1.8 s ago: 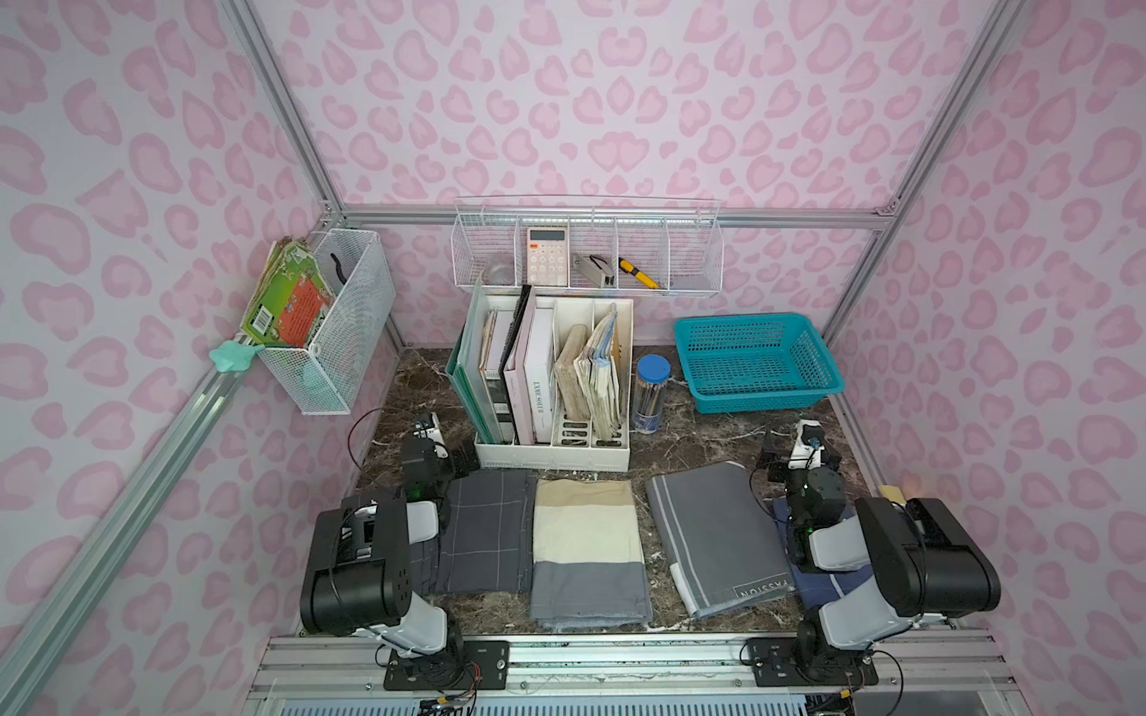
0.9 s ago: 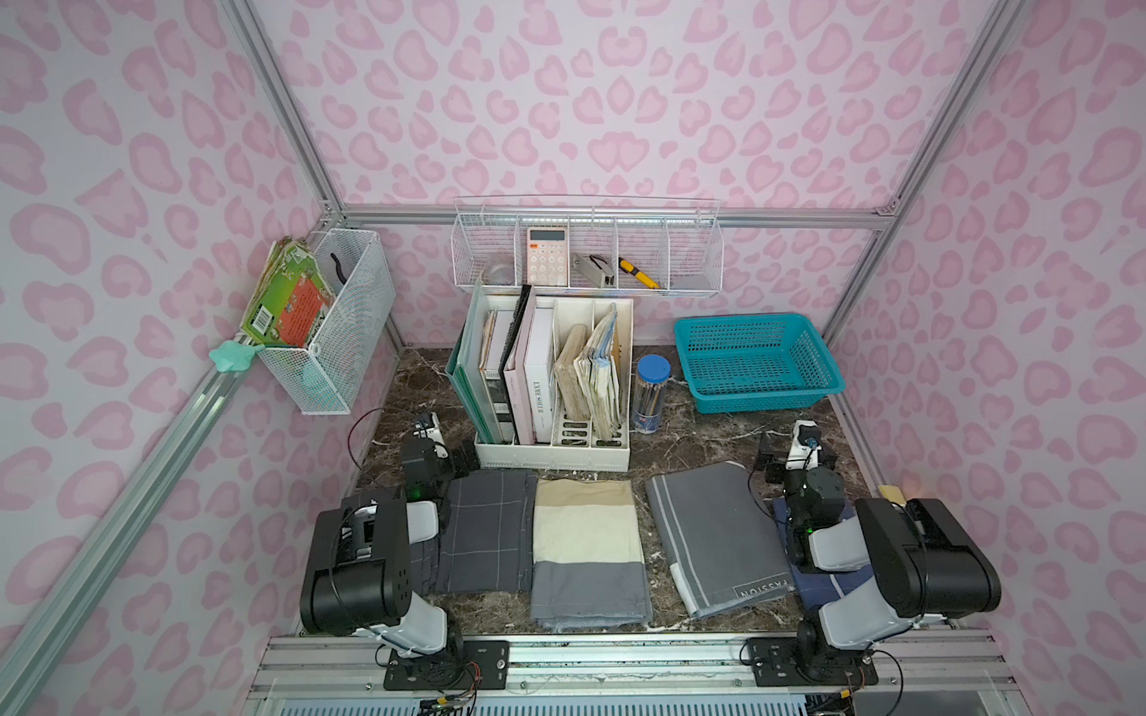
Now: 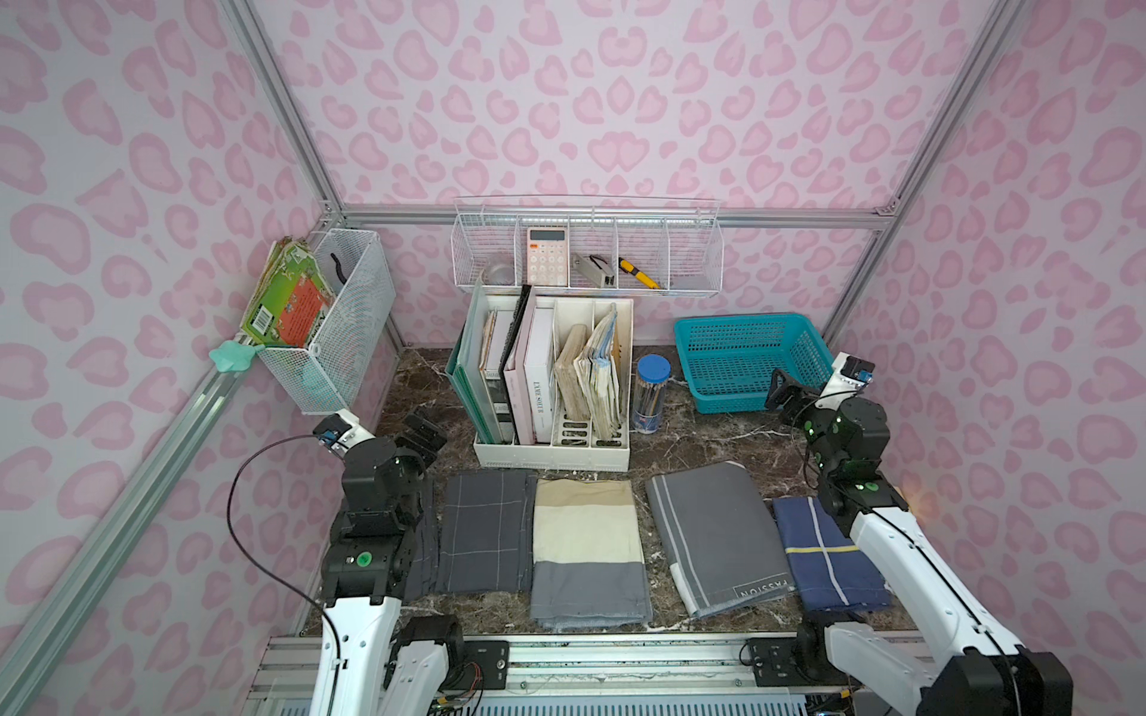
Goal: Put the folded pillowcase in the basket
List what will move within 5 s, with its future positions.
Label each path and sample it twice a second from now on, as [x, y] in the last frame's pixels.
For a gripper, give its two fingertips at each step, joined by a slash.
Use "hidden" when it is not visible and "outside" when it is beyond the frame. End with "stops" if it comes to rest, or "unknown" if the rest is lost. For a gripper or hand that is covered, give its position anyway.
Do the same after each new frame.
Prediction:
gray pillowcase with white stripe: [720, 537] [720, 537] [720, 537] [720, 537] [720, 537] [720, 537] [721, 531] [713, 522] [702, 518] stops
navy pillowcase with yellow stripe: [829, 553] [829, 553] [829, 553] [826, 552] [824, 551] [827, 548] [835, 531] stops
robot's left gripper: [383, 446]/[421, 409] [438, 459]/[474, 429] [533, 491]/[574, 476] [610, 480]/[646, 474] [644, 486]/[676, 482] [648, 494]/[673, 490] [671, 494]/[674, 494] [652, 505]/[655, 506] [630, 505]/[663, 507] [613, 497]/[648, 499] [635, 513]/[654, 515]
robot's right gripper: [774, 369]/[819, 383] [722, 395]/[763, 404] [694, 481]/[731, 489] [709, 504]/[745, 519] [725, 505]/[760, 523] [724, 520]/[758, 539] [716, 502]/[748, 521] [691, 466]/[723, 480] [718, 476]/[757, 489] [728, 519]/[765, 537] [734, 509]/[758, 524]

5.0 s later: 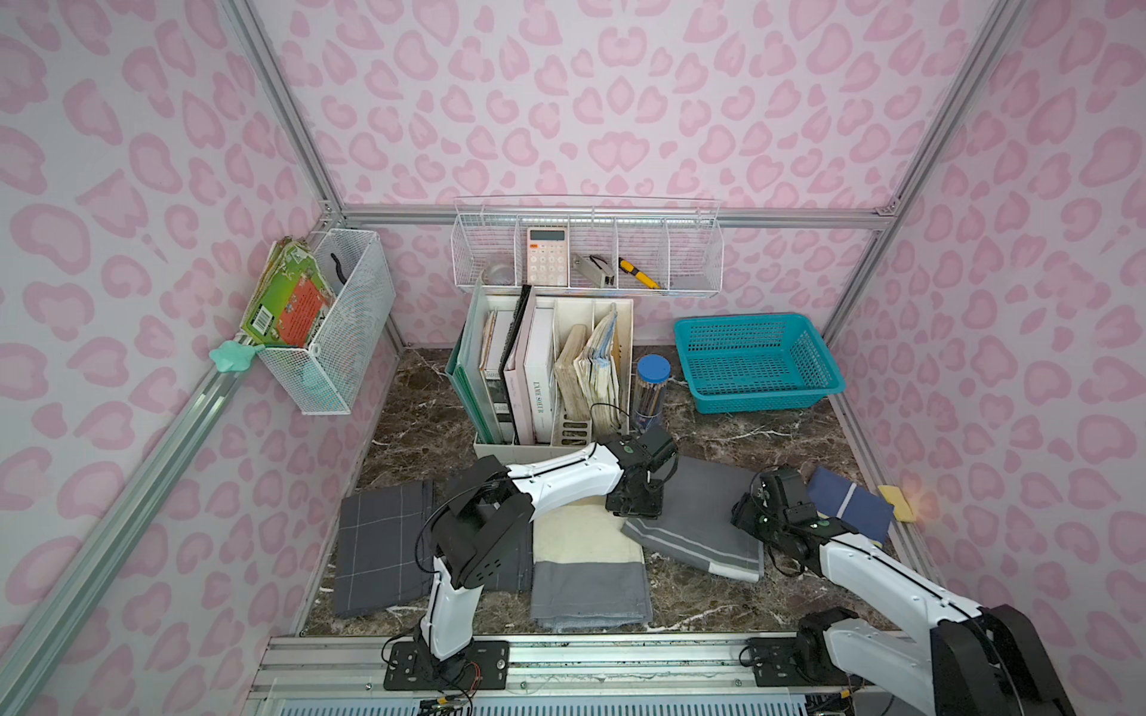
gray pillowcase with white stripe: [700, 517] [703, 516] [706, 515] [711, 512] [722, 505] [731, 480] [740, 454] [743, 399] [736, 384] [729, 387] [725, 400]
robot's left gripper: [635, 513]/[654, 515] [625, 513]/[653, 513] [643, 507]/[659, 507] [665, 504]/[667, 504] [640, 503]/[663, 502] [656, 509]/[675, 508] [698, 470]/[700, 470] [719, 393]/[723, 393] [712, 371]/[715, 371] [710, 371]/[713, 372] [702, 371]/[705, 372]
robot's right gripper: [734, 509]/[758, 523] [737, 500]/[772, 518] [737, 507]/[760, 519] [751, 503]/[753, 504] [767, 500]/[770, 501] [763, 505]/[766, 506] [774, 463]/[776, 464] [782, 388]/[785, 389] [756, 373]/[759, 373] [745, 383]/[748, 383] [737, 399]/[739, 400]

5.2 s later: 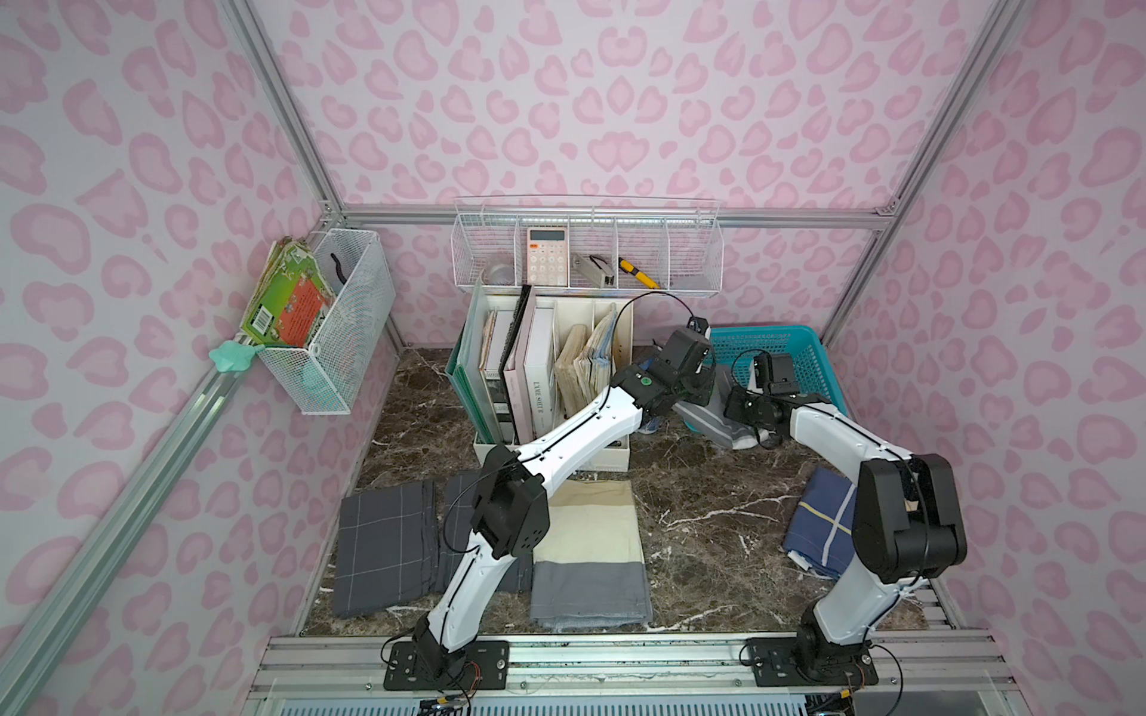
gray pillowcase with white stripe: [723, 405] [736, 388] [748, 379] [749, 380] [745, 385] [744, 389] stops
robot's left gripper: [698, 374]/[701, 375] [711, 371]/[714, 372] [723, 378]/[726, 378] [716, 387]/[718, 388] [710, 394]/[715, 395] [705, 385]/[727, 390] [696, 380]/[726, 387] [689, 395]/[723, 404] [679, 401]/[713, 409] [669, 403]/[704, 411] [635, 418]/[679, 428]
robot's right gripper: [732, 406]/[734, 407] [762, 390]/[764, 391] [777, 369]/[779, 370] [781, 376]/[783, 377] [775, 385]/[778, 386] [772, 371]/[793, 379] [749, 367]/[771, 375] [756, 355]/[782, 362] [768, 361]/[770, 362] [776, 368]/[777, 368] [743, 351]/[778, 357]

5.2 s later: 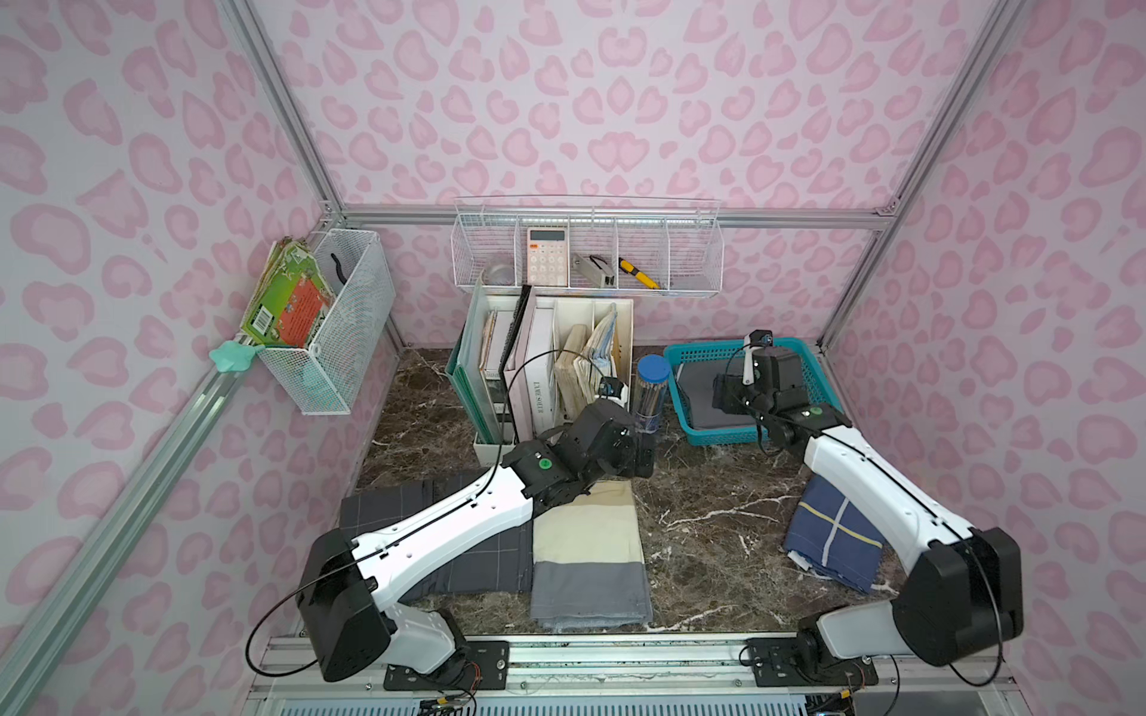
beige, cream and gray pillowcase: [589, 553] [589, 553] [594, 552] [616, 549] [636, 552] [651, 548] [663, 544] [663, 544] [666, 547] [670, 549] [678, 523]
robot's left gripper: [604, 434]/[654, 442] [526, 453]/[579, 453] [482, 483]/[535, 475] [513, 506]/[562, 500] [552, 512]/[596, 510] [584, 544]/[618, 547] [582, 516]/[623, 514] [588, 522]/[623, 519] [612, 527]/[627, 527] [621, 531]/[622, 531] [626, 515]/[629, 516]
robot's right gripper: [715, 381]/[753, 384] [632, 511]/[670, 498] [604, 569]/[641, 550] [668, 550]/[708, 545] [645, 569]/[682, 559] [684, 530]/[718, 534] [705, 518]/[741, 525] [709, 554]/[742, 563] [708, 547]/[722, 551] [721, 547]/[724, 548] [726, 521]/[728, 522]

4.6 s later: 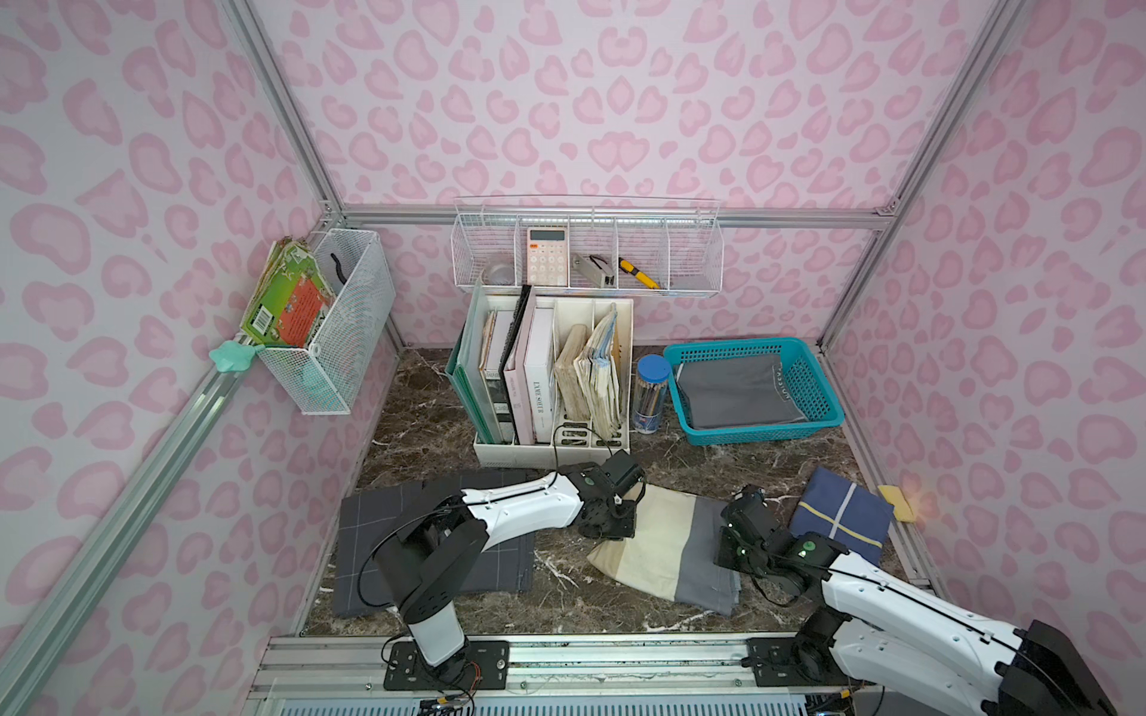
beige, cream and gray pillowcase: [670, 548] [680, 517] [722, 440] [756, 385] [758, 378] [753, 382] [746, 387] stops
robot's left gripper: [619, 531]/[623, 531] [629, 507]/[632, 507] [667, 443]/[670, 443] [713, 376]/[717, 377] [715, 378]/[718, 378] [710, 385]/[713, 385] [707, 397]/[711, 398] [700, 395]/[720, 397] [700, 388]/[729, 392] [684, 398]/[723, 407] [623, 404]/[671, 415]
robot's right gripper: [721, 545]/[724, 546] [728, 509]/[730, 510] [779, 432]/[782, 433] [820, 372]/[823, 373] [804, 360]/[807, 361] [792, 370]/[794, 371] [785, 383]/[787, 383] [779, 372]/[804, 379] [756, 372]/[781, 380] [761, 370]/[787, 381] [742, 350]/[775, 358]

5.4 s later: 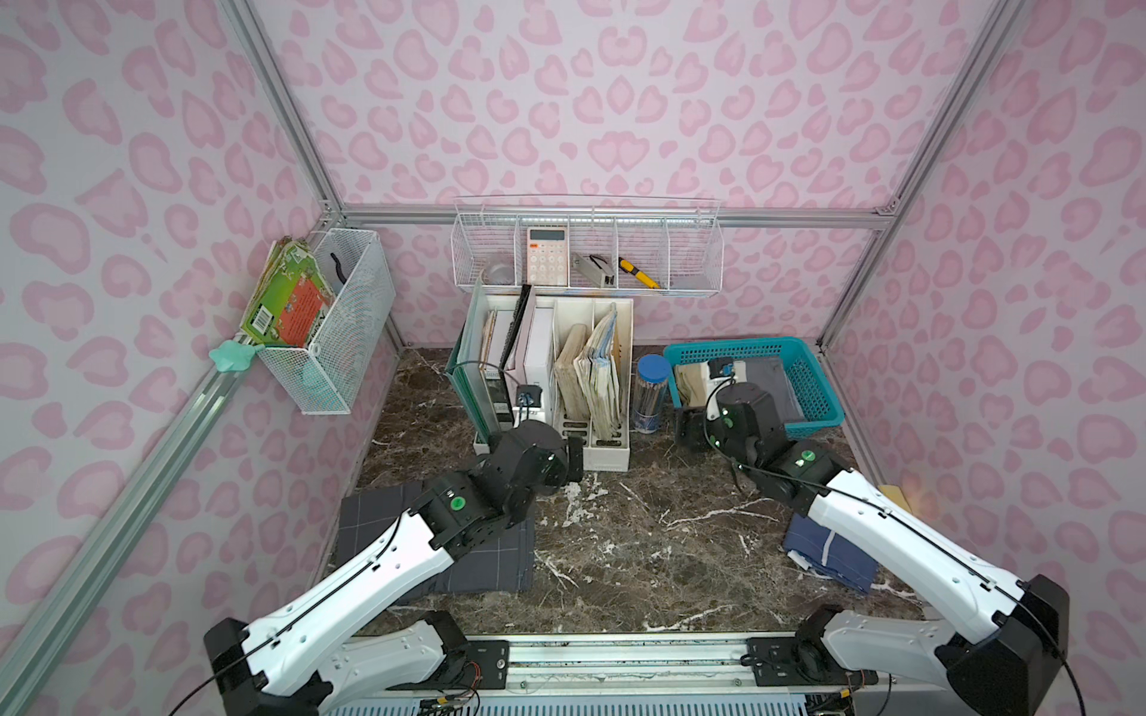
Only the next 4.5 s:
dark gray checked pillowcase: [485, 530] [485, 530] [485, 530] [508, 533] [545, 537] [579, 539] [602, 532] [625, 524] [628, 524] [643, 523]
robot's left gripper: [523, 435]/[577, 438] [423, 489]/[478, 468] [387, 520]/[440, 489] [383, 524]/[436, 492] [393, 524]/[447, 495] [427, 524]/[479, 501] [438, 524]/[489, 502] [473, 515]/[522, 502] [516, 515]/[558, 508] [572, 538]/[602, 539]
robot's right gripper: [671, 412]/[707, 409] [562, 513]/[596, 496] [512, 543]/[544, 521] [510, 555]/[539, 532] [569, 547]/[598, 530] [591, 541]/[621, 526] [593, 558]/[620, 541] [646, 538]/[675, 529] [652, 543]/[680, 536] [672, 529]/[699, 528]

